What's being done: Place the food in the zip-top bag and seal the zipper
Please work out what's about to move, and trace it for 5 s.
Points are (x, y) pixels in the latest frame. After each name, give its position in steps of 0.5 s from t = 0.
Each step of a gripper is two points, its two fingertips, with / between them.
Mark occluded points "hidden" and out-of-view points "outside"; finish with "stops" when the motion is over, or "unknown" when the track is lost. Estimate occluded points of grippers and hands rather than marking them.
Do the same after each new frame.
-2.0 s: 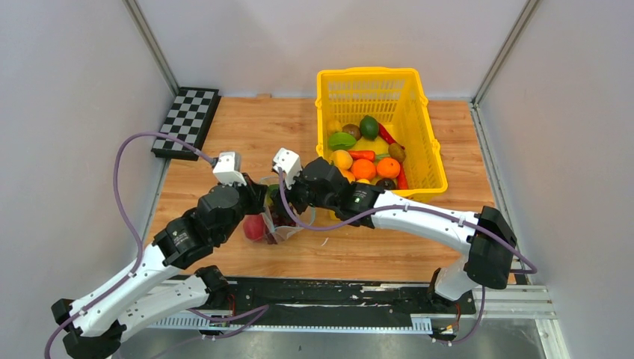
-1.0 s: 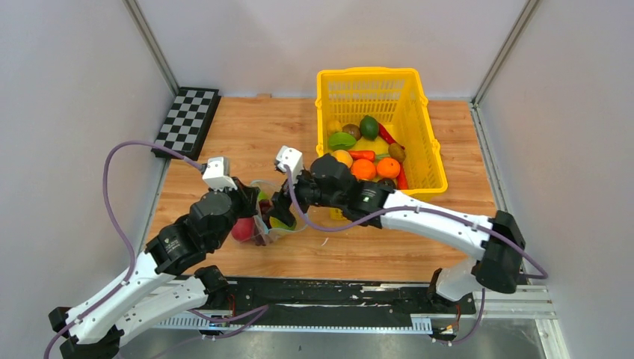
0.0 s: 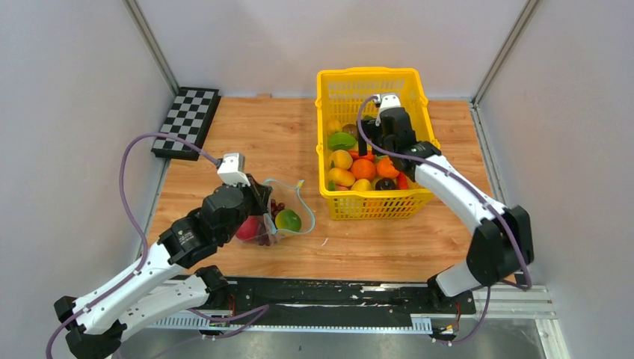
dark green avocado: (369, 127) (369, 127) (369, 127) (369, 127) (369, 127) (371, 127) (371, 126) (366, 133) (342, 161) (322, 185) hidden
robot's left gripper: (270, 187)/(270, 187) (272, 188)/(272, 188) (273, 189)/(273, 189) (275, 190)/(275, 190) (275, 190)/(275, 190) (276, 190)/(276, 190) (276, 190)/(276, 190) (278, 190)/(278, 190) (281, 190)/(281, 190) (282, 190)/(282, 190) (286, 191)/(286, 191)
robot's right gripper: (361, 143)/(388, 138) (362, 131)/(387, 130) (357, 136)/(377, 136) (358, 133)/(376, 133) (362, 129)/(381, 129) (365, 136)/(381, 136) (364, 131)/(380, 132) (362, 139)/(377, 138) (335, 173)/(345, 163) (309, 214)/(314, 198) (297, 227)/(306, 209)

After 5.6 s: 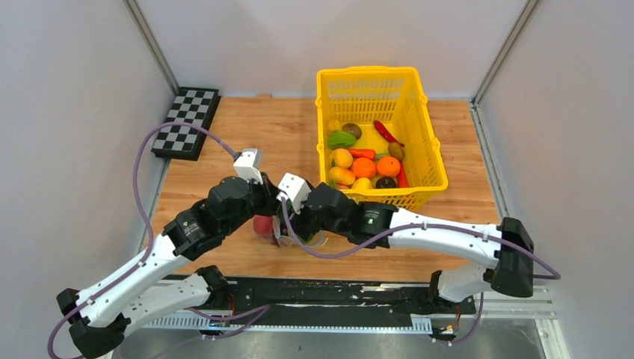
robot's right gripper: (289, 222)/(301, 203) (284, 223)/(297, 198) (288, 218)/(298, 199) (280, 222)/(288, 203) (284, 223)/(294, 199) (287, 218)/(292, 207) (285, 210)/(293, 198) (306, 192)/(320, 174) (359, 145)/(383, 139) (370, 164)/(395, 158) (379, 177)/(402, 170)

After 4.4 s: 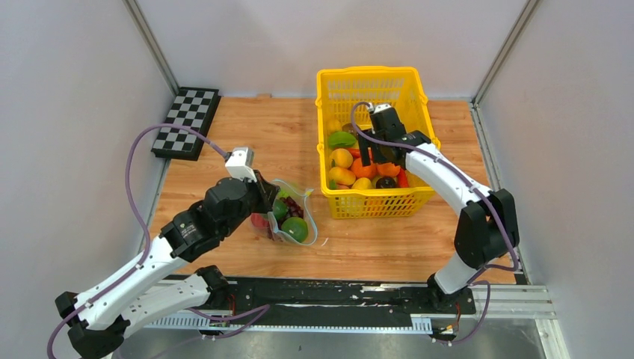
dark red plum: hidden hidden hidden hidden hidden (392, 175) (374, 174) (332, 190) (299, 205) (297, 210) (294, 214)
robot's right gripper: (367, 159)/(391, 154) (378, 170)/(401, 163) (383, 193)/(405, 185) (390, 198)/(404, 193) (390, 188)/(399, 185) (386, 169)/(395, 167) (369, 155)/(377, 152) (318, 175)/(324, 169) (283, 200)/(288, 193) (277, 207)/(282, 200) (276, 207)/(281, 200)

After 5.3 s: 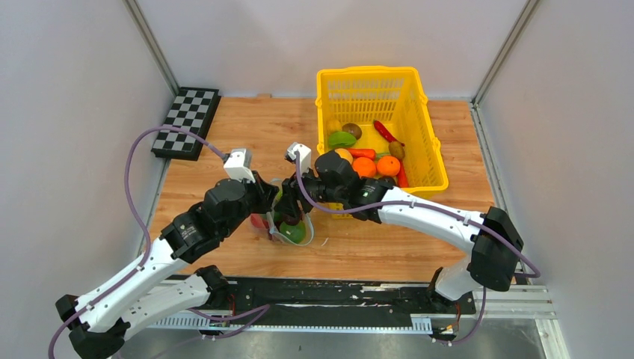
dark purple round fruit: (386, 185) (386, 185) (386, 185) (386, 185) (386, 185) (386, 185) (386, 185) (386, 181) (379, 167) (354, 165) (322, 194)
robot's right gripper: (275, 207)/(284, 197) (278, 206)/(285, 196) (305, 181)/(317, 168) (372, 149)/(391, 145) (379, 176)/(397, 172) (378, 182)/(395, 178) (376, 187)/(394, 181) (378, 181)/(395, 177) (372, 164)/(389, 161) (348, 161)/(360, 153) (307, 210)/(313, 193)

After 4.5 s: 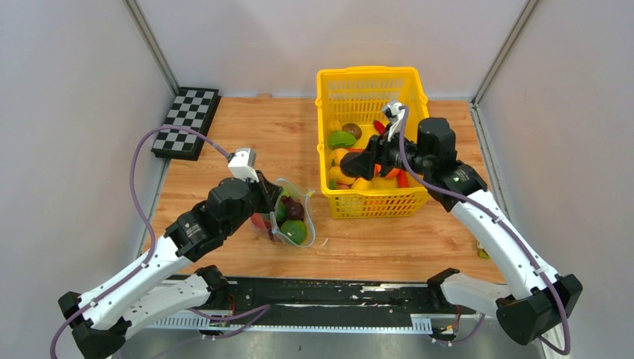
clear zip-top bag: (283, 213) (284, 213) (284, 212) (283, 210) (283, 209) (283, 209) (283, 209) (284, 210) (283, 214) (289, 222) (298, 226)
yellow plastic basket: (379, 142) (379, 142) (379, 142) (379, 142) (379, 142) (379, 142) (388, 140) (400, 139) (407, 138) stops
yellow-green mango: (281, 205) (283, 204) (284, 203) hidden hidden (280, 195) (280, 195) (280, 196) (283, 199) (298, 205) (311, 208)
dark green avocado: (293, 231) (293, 232) (293, 231) (294, 225) (296, 219) (295, 221) (294, 223) (294, 224) (291, 229) (290, 242) (296, 247)
dark red plum: (295, 211) (295, 211) (294, 210) hidden hidden (295, 202) (295, 203) (295, 204) (294, 209) (299, 220) (306, 225)
dark purple round fruit: (352, 165) (320, 196) (293, 214) (284, 206) (281, 201) (282, 199) (282, 207) (282, 211) (280, 215) (284, 223) (291, 225)
red apple: (262, 218) (262, 218) (262, 218) (261, 217) (260, 217) (260, 216) (260, 215) (260, 216) (260, 217) (268, 219) (279, 220)
robot's left gripper: (281, 187)/(281, 187) (281, 187)/(281, 187) (281, 187)/(281, 187) (278, 187)/(278, 187) (276, 187)/(276, 187) (275, 187)/(275, 187) (272, 188)/(272, 188) (274, 188)/(274, 188) (275, 190)/(275, 190) (288, 193)/(288, 193) (295, 197)/(295, 197)
robot's right gripper: (344, 164)/(356, 156) (304, 213)/(310, 196) (282, 216)/(291, 197) (274, 206)/(284, 189) (275, 201)/(289, 178) (295, 184)/(304, 173) (311, 166)/(322, 158) (341, 178)/(353, 168) (331, 195)/(341, 180) (327, 221)/(328, 201) (323, 230)/(322, 213)

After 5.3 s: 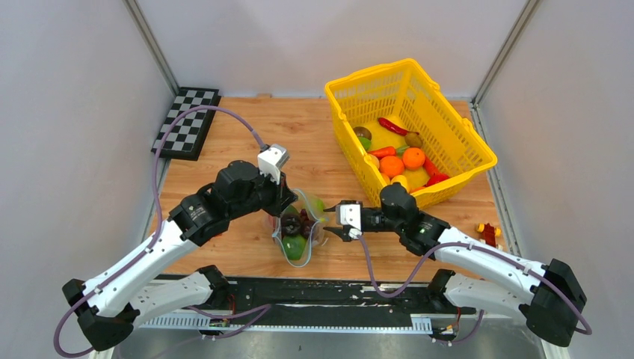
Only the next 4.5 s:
clear zip-top bag: (298, 226) (298, 226) (298, 226) (298, 225) (300, 218) (307, 208) (307, 204) stops
yellow-green mango: (311, 208) (312, 208) (312, 208) (311, 207) (306, 203) (309, 194) (308, 192) (306, 192) stops
dark green avocado: (294, 247) (296, 248) (296, 248) (297, 246) (302, 235) (309, 226) (311, 222) stops
dark red plum: (305, 226) (307, 226) (307, 226) (308, 224) (310, 212) (315, 201) (316, 198) (316, 197) stops
dark purple round fruit: (290, 225) (293, 226) (293, 226) (292, 224) (294, 217) (301, 206) (303, 201) (304, 200) (303, 198) (305, 194)
robot's left gripper: (297, 197)/(297, 197) (298, 197)/(298, 197) (298, 197)/(298, 197) (297, 197)/(297, 197) (271, 191)/(296, 204) (272, 203)/(294, 221) (281, 210)/(296, 231) (283, 206)/(293, 222) (290, 210)/(293, 215) (285, 210)/(285, 210)
robot's right gripper: (323, 227)/(322, 212) (324, 227)/(324, 212) (323, 222)/(323, 215) (323, 218)/(323, 217) (329, 200)/(330, 199) (333, 188)/(333, 187) (332, 183)/(332, 182) (331, 181)/(332, 180) (330, 179)/(331, 179) (335, 179)/(336, 178)

